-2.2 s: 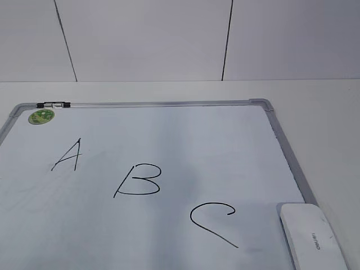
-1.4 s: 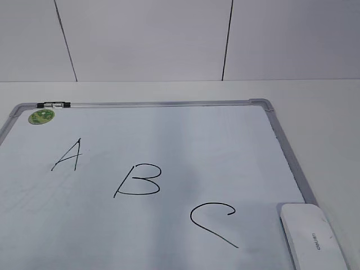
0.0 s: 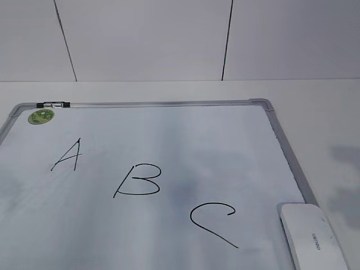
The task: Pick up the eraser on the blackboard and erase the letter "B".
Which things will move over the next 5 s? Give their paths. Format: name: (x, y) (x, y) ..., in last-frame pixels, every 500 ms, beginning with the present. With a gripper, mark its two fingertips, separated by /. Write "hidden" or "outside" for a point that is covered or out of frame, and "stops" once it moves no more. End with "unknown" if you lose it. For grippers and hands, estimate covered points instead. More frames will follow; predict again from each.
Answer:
robot's right gripper: outside outside outside outside outside outside outside outside outside outside (342, 252)/outside

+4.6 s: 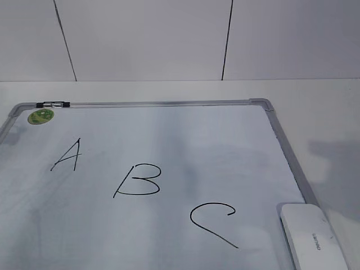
white board eraser: (314, 244) (314, 244) (314, 244) (314, 244) (314, 244) (314, 244) (313, 245) (311, 240) (301, 210) (260, 146) (190, 148)
robot's right gripper: outside (338, 254)/outside (310, 246)/(350, 244) (302, 237)/(343, 237) (295, 243)/(338, 242) (288, 255)/(329, 251) (287, 259)/(327, 255) (289, 259)/(325, 255) (280, 230)/(317, 227) (243, 130)/(276, 127) (167, 159)/(196, 149)

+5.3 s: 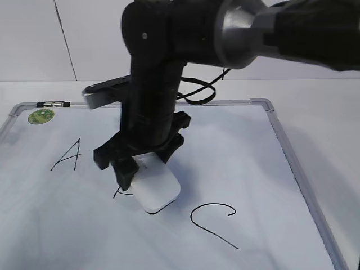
white board eraser: (147, 174) (130, 194) (125, 199) (127, 197) (127, 196) (131, 193) (150, 177) (173, 159) (172, 159) (132, 187) (131, 188)
robot's right gripper: (129, 181)/(157, 165) (100, 209)/(127, 190) (106, 211)/(130, 190) (116, 207)/(136, 183) (116, 213)/(134, 188) (121, 211)/(138, 186) (143, 189)/(161, 169) (165, 170)/(184, 155) (160, 173)/(179, 157) (118, 201)/(138, 178) (118, 201)/(138, 179)

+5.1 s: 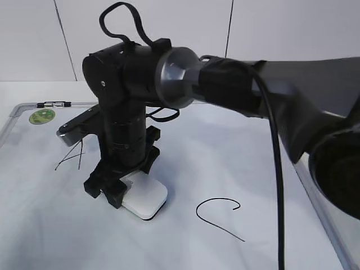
white board eraser: (130, 188) (157, 166) (179, 150) (185, 146) (146, 175) (127, 187) (149, 169) (169, 148) (185, 124) (234, 120) (255, 136)
robot's right gripper: (119, 199)/(140, 178) (146, 175)/(167, 160) (179, 153)/(199, 143) (171, 157)/(191, 145) (126, 187)/(148, 171) (101, 208)/(125, 188) (135, 178)/(157, 165) (155, 154)/(177, 144) (165, 128)/(188, 118) (221, 117)/(247, 113) (235, 129)/(263, 125)

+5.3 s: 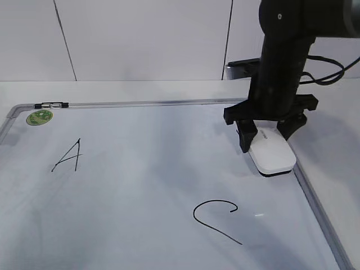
white board eraser: (267, 145) (280, 143) (279, 149) (281, 144) (278, 148) (276, 152) (275, 155) stops
robot's right gripper: (248, 148)/(276, 143) (262, 145)/(289, 142) (262, 152)/(288, 149) (262, 147)/(289, 144) (259, 152)/(285, 151) (258, 156)/(285, 154) (258, 158)/(286, 156) (258, 145)/(287, 143) (261, 138)/(290, 135) (269, 100)/(301, 98) (273, 91)/(305, 89)

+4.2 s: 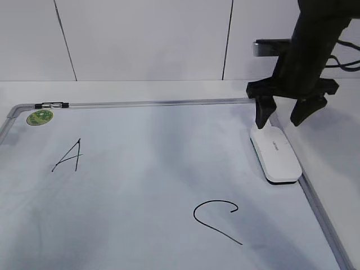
robot's right gripper: (262, 125)/(292, 123) (272, 92)/(305, 90) (272, 89)/(304, 88) (284, 60)/(319, 60) (350, 58)/outside outside stops

